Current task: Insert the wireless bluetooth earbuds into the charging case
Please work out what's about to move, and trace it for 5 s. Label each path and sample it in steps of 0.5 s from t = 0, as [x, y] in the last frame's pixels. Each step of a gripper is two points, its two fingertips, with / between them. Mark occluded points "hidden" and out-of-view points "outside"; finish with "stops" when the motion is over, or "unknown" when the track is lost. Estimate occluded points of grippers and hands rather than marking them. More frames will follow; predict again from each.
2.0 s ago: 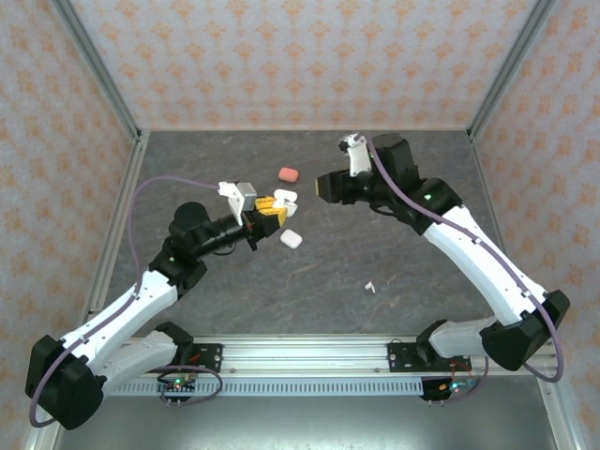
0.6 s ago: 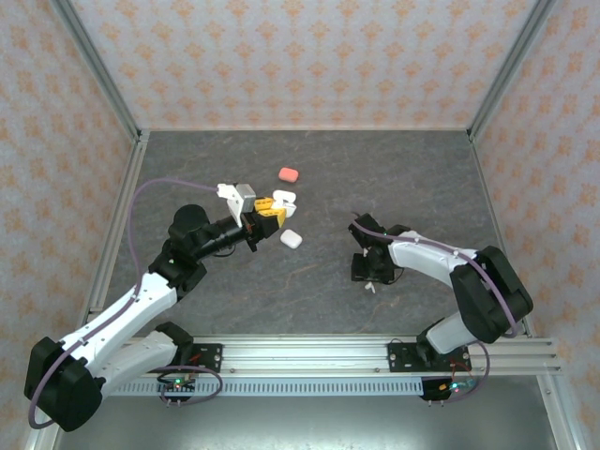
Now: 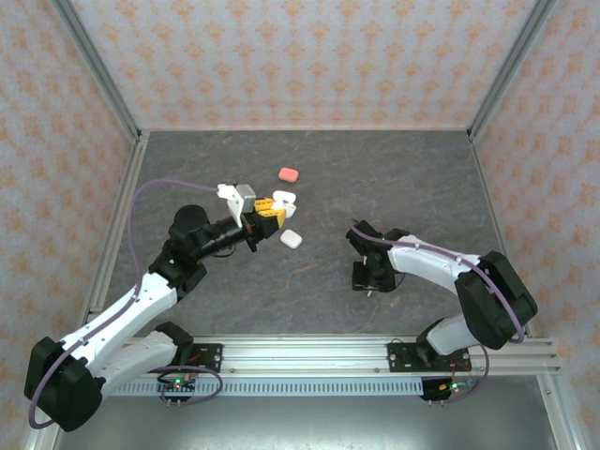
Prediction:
white earbud: [369, 290] [369, 291] hidden hidden [297, 188] [296, 190] [294, 193] [293, 194] [293, 194] hidden hidden
robot's left gripper: [281, 205]/[285, 210] [281, 205]/[285, 209] [282, 205]/[285, 210] [286, 201]/[289, 205] [287, 199]/[290, 202] stops
robot's right gripper: [360, 287]/[373, 288] [363, 288]/[372, 289] [357, 262]/[363, 262] [336, 195]/[342, 193] [300, 183]/[306, 180] [298, 186]/[304, 183] [296, 192]/[302, 189] [295, 195]/[303, 192] [293, 191]/[301, 188] [289, 190]/[297, 188] [288, 187]/[298, 184]

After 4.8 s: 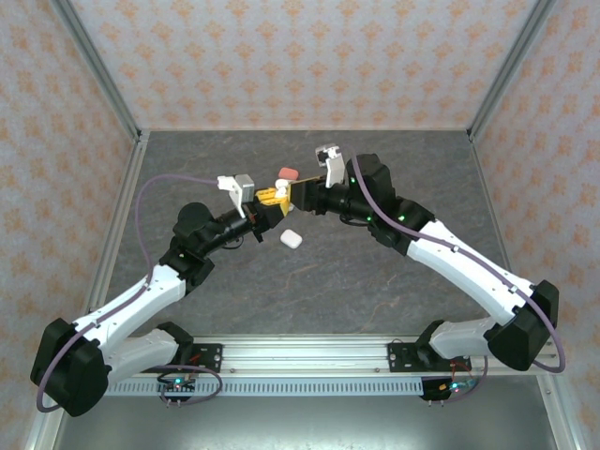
white charging case: [286, 195] [289, 195] [291, 195] [292, 196] [293, 197] [294, 198] [295, 199] [294, 217] [291, 249] [292, 268] [293, 270]
robot's left gripper: [286, 194]/[289, 198] [288, 195]/[291, 198] [290, 196]/[293, 200] [291, 198]/[294, 201] [292, 198]/[295, 202] [292, 196]/[295, 200] [293, 197]/[296, 201] [291, 218]/[294, 221] [282, 260]/[286, 262] [291, 267]/[296, 270] [280, 260]/[294, 266]
robot's right gripper: [288, 188]/[297, 185] [289, 185]/[299, 182] [293, 184]/[304, 181] [298, 181]/[313, 177] [292, 190]/[309, 186] [289, 187]/[299, 185] [296, 187]/[306, 183] [320, 178]/[349, 178] [334, 172]/[368, 176] [337, 178]/[371, 181] [340, 178]/[374, 180]

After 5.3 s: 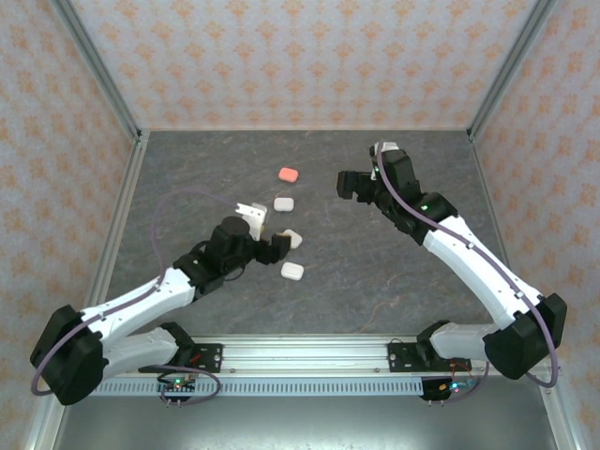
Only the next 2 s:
robot's left gripper: [264, 227]/[287, 236] [181, 196]/[212, 189] [177, 203]/[209, 199] [173, 220]/[204, 216] [177, 212]/[210, 208]
robot's right gripper: [346, 177]/[382, 178] [416, 189]/[450, 200] [407, 216]/[439, 223] [407, 205]/[438, 212] [405, 205]/[436, 212]

